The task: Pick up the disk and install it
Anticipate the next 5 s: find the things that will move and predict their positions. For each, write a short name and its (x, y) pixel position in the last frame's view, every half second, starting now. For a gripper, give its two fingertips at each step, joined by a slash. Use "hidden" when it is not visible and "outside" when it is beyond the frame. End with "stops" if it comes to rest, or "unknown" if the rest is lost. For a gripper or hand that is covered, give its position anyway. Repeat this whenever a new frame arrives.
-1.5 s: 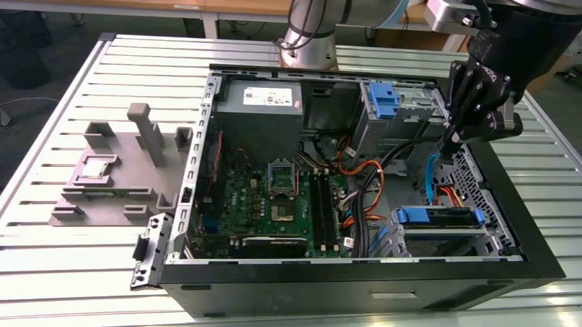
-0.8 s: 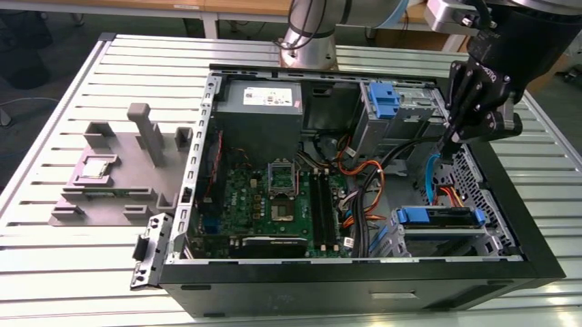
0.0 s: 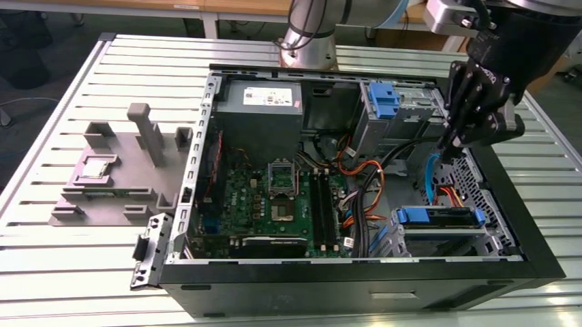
gripper: (447, 150)/(448, 153) (444, 149)/(449, 160) (444, 149)/(449, 159) (444, 148)/(449, 159) (443, 145)/(447, 155) (442, 142)/(446, 153) (443, 147)/(448, 157) (442, 152)/(448, 162) (442, 157)/(447, 166) (442, 163)/(445, 169) (443, 166)/(446, 172)

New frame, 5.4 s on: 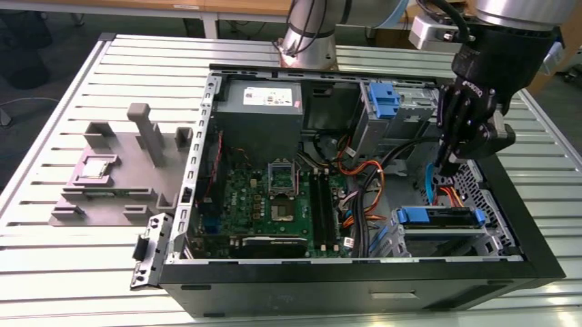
gripper: (443, 167)/(446, 173) (442, 168)/(448, 177) (445, 174)/(447, 177) (445, 176)/(447, 179) (447, 181)/(449, 184) (450, 185)/(451, 188) stops

